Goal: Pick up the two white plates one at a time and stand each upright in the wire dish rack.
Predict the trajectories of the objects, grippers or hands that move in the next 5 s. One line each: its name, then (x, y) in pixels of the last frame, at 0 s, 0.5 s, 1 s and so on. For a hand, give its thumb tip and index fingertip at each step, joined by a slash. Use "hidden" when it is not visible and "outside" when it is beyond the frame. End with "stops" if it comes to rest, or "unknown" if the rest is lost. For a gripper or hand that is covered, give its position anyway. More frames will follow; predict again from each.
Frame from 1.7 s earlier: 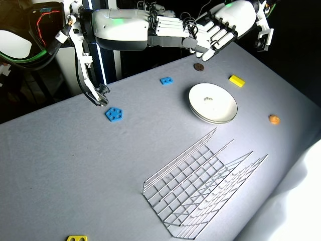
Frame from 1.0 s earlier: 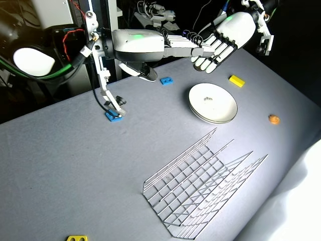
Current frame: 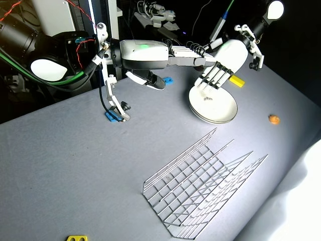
white plate: (213, 102) (213, 102) (213, 102) (213, 102) (213, 103) (209, 105) (205, 107) stops
left robot hand: (164, 87)/(214, 61) (166, 83)/(215, 54) (164, 81)/(213, 50) (162, 86)/(211, 58) (159, 96)/(206, 72) (161, 103)/(205, 82) (163, 108)/(206, 91) (170, 111)/(209, 96) (179, 113)/(215, 99) (188, 118)/(211, 107) (189, 119)/(204, 110)
right robot hand: (198, 52)/(197, 84) (203, 60)/(203, 90) (208, 64)/(210, 93) (210, 65)/(212, 95) (209, 66)/(211, 95) (203, 69)/(204, 98) (195, 72)/(196, 101) stops

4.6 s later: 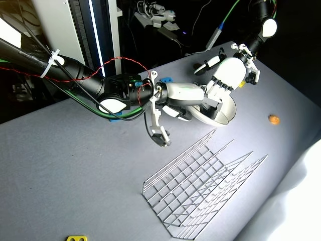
white plate: (206, 107) (205, 107) (209, 108) (213, 105) (219, 91) (218, 91) (217, 96) (222, 108) (227, 114) (234, 109) (241, 104)
left robot hand: (190, 118)/(210, 109) (189, 119)/(202, 110) (192, 116)/(204, 107) (198, 105)/(212, 102) (205, 85)/(222, 86) (207, 81)/(222, 87) (209, 80)/(224, 87) (213, 90)/(229, 95) (218, 93)/(234, 99) (223, 88)/(240, 94) (228, 83)/(246, 89)
right robot hand: (195, 74)/(197, 102) (196, 73)/(198, 101) (202, 64)/(211, 87) (215, 53)/(224, 84) (221, 46)/(234, 78) (229, 43)/(241, 78) (234, 40)/(242, 79) stops

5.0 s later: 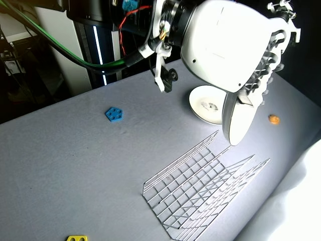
white plate: (241, 104) (239, 108) (240, 113) (238, 125) (229, 137) (226, 147) (223, 157) (217, 166) (210, 174) (203, 183) (199, 189)
left robot hand: (228, 83)/(246, 89) (227, 88)/(244, 92) (228, 92)/(245, 97) (226, 104)/(245, 109) (218, 115)/(238, 122) (215, 124)/(237, 134) (213, 133)/(235, 145) (212, 142)/(232, 156) (209, 148)/(228, 166) (205, 156)/(222, 175) (201, 163)/(217, 181)
right robot hand: (235, 41)/(243, 80) (231, 47)/(243, 81) (229, 50)/(242, 81) stops

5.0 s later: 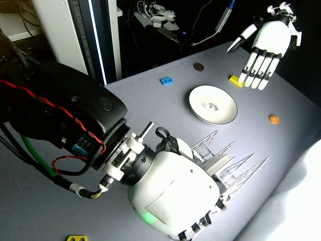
white plate: (213, 105) (213, 105) (213, 105) (213, 105) (213, 105) (213, 105) hidden (217, 104) (222, 103) stops
left robot hand: (201, 163)/(217, 181) (199, 165)/(215, 183) (202, 165)/(222, 190) (205, 164)/(229, 196) (212, 162)/(242, 202) (217, 147)/(266, 204) (226, 110)/(284, 116) (201, 99)/(279, 90) (186, 101)/(253, 86) (192, 102)/(248, 88) (197, 106)/(243, 97)
right robot hand: (228, 52)/(240, 83) (222, 52)/(231, 83) (217, 57)/(225, 88) (211, 62)/(219, 94) (213, 70)/(222, 100) (214, 72)/(224, 102) (214, 73)/(223, 103) (212, 74)/(222, 103) stops

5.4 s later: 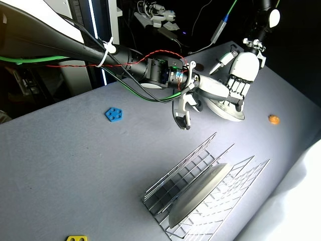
white plate: (223, 103) (223, 104) (222, 105) (215, 104) (210, 102) (209, 100) (208, 95) (215, 95) (219, 103) (225, 113) (226, 123)
left robot hand: (201, 109)/(239, 104) (206, 111)/(224, 106) (206, 112)/(222, 107) (198, 110)/(214, 104) (195, 103)/(210, 100) (198, 92)/(213, 94) (201, 81)/(215, 88) (207, 80)/(221, 89) (211, 88)/(226, 96) (216, 95)/(233, 102) (216, 104)/(235, 111)
right robot hand: (210, 74)/(221, 102) (210, 74)/(221, 102) (210, 73)/(221, 102) (220, 66)/(234, 96) (227, 59)/(242, 90) (229, 52)/(242, 85) (232, 46)/(243, 81) (234, 47)/(244, 83) (232, 50)/(244, 84) (231, 52)/(244, 84) (231, 53)/(244, 84)

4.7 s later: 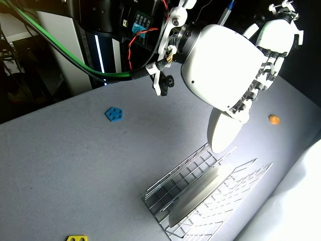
white plate: (201, 196) (201, 196) (201, 196) (201, 196) (201, 197) (202, 201) (205, 203) (200, 206) (197, 201) stops
white plate: (228, 117) (225, 127) (222, 137) (218, 147) (209, 157) (203, 162) stops
left robot hand: (218, 98)/(235, 104) (215, 107)/(234, 115) (213, 117)/(233, 126) (210, 127)/(230, 137) (202, 136)/(222, 147) (198, 141)/(217, 155) (198, 141)/(224, 156) (198, 139)/(232, 154) (207, 129)/(249, 143) (216, 118)/(275, 126) (213, 118)/(287, 121)
right robot hand: (231, 53)/(244, 84) (231, 53)/(244, 84) (230, 53)/(244, 84) (230, 53)/(244, 84) (230, 53)/(244, 84) (229, 54)/(243, 84) (229, 54)/(242, 85) (229, 54)/(242, 85) (229, 54)/(242, 85) (227, 53)/(240, 84) (222, 52)/(236, 82)

